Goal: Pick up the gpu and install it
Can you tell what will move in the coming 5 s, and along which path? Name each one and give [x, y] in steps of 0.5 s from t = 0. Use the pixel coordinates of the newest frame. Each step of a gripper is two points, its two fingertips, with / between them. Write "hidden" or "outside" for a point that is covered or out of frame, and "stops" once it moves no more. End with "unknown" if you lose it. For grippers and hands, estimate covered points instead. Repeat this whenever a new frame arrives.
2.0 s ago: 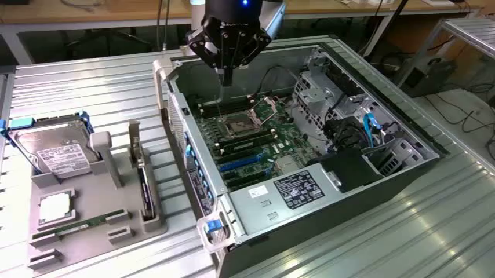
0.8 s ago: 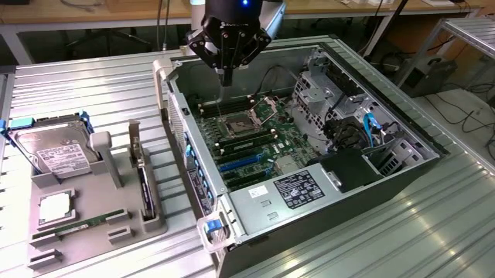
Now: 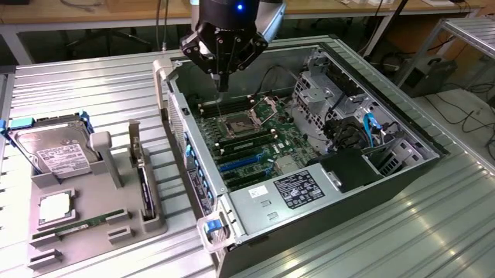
gripper: [222, 91]/[221, 91] [214, 98]/[213, 98] [205, 105]/[204, 105] [187, 112]/[187, 112] [172, 117]/[171, 118] [154, 127]/[154, 127] [139, 135]/[139, 135] [138, 136]/[137, 136] [138, 136]/[137, 136] [138, 136]/[137, 136] [143, 135]/[132, 137]

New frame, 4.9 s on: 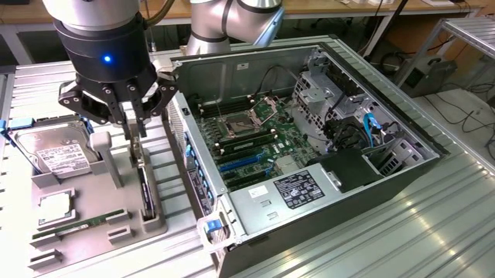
gripper: [141, 136]/[134, 137] [149, 135]/[126, 140] [150, 140]/[127, 144] [151, 144]/[129, 149] [152, 148]/[130, 153] [152, 153]/[131, 157] [153, 157]/[132, 161] [153, 161]/[133, 165] [153, 165]/[132, 169] [151, 169]/[131, 174] [152, 173]/[132, 177]

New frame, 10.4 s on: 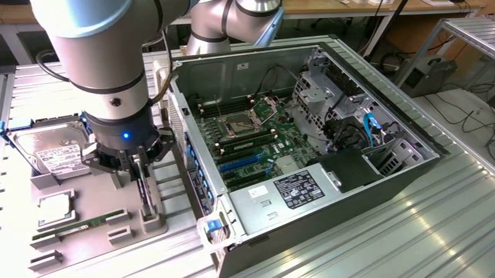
graphics card: [142, 174] [139, 167] [137, 159] [135, 151] [134, 137] [144, 126] [162, 117] [180, 107] [198, 98] [217, 90] [238, 90]
gripper: [145, 174]/[135, 177] [143, 167]/[133, 170] [142, 159]/[131, 161] [140, 150]/[128, 153] [138, 133]/[126, 136] [144, 120]/[131, 123] [159, 105]/[146, 107] [176, 90]/[163, 92] [199, 83]/[187, 85] [220, 80]/[209, 81] [241, 81]/[231, 83]

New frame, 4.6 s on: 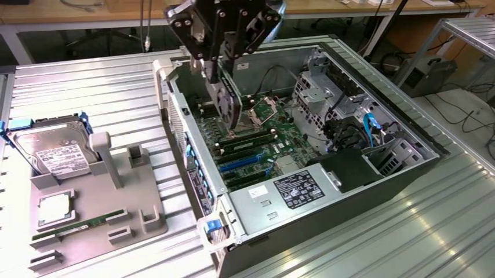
graphics card: [223, 90] [242, 91] [257, 91] [269, 90] stops
gripper: [223, 79]/[212, 81] [244, 81]/[234, 83] [260, 84]/[250, 85] [272, 85]/[263, 86] [280, 86]/[272, 88] stops

